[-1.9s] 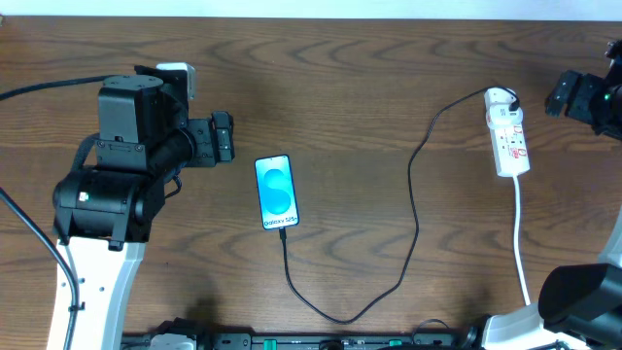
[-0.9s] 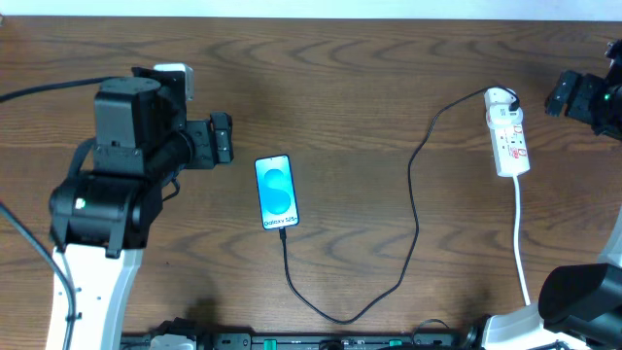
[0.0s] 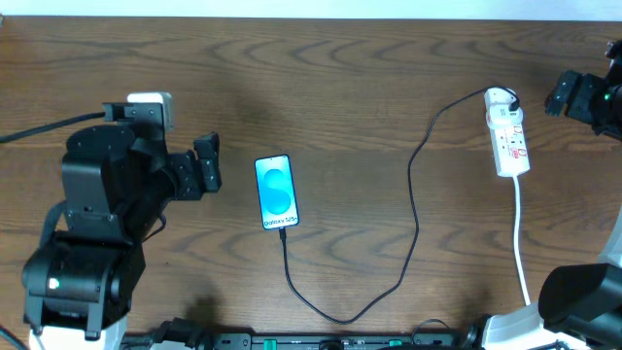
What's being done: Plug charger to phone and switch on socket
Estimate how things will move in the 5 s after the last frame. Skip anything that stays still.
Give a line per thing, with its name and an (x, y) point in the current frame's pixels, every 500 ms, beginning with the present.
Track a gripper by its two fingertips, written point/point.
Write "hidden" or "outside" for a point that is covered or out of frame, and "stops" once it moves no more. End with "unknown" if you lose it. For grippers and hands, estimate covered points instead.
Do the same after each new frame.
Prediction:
robot's left gripper: (157, 135)/(215, 136) (162, 145)/(217, 147) (166, 151)/(220, 154) (165, 159)/(219, 164) (165, 174)/(218, 180) (165, 183)/(217, 189) (176, 188)/(225, 193) (178, 198)/(225, 200) (169, 197)/(217, 199) stops

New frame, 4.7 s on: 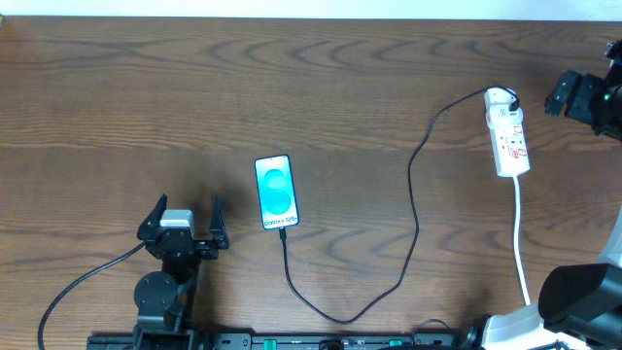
robot's right gripper: (550, 102)/(603, 122) (550, 102)/(603, 122) (550, 102)/(603, 122) (550, 102)/(603, 122) (556, 91)/(610, 111) (530, 75)/(582, 90) (507, 110)/(556, 125) (479, 130)/(527, 142) (462, 152)/(511, 158) (447, 178)/(495, 180) (440, 195)/(489, 195)

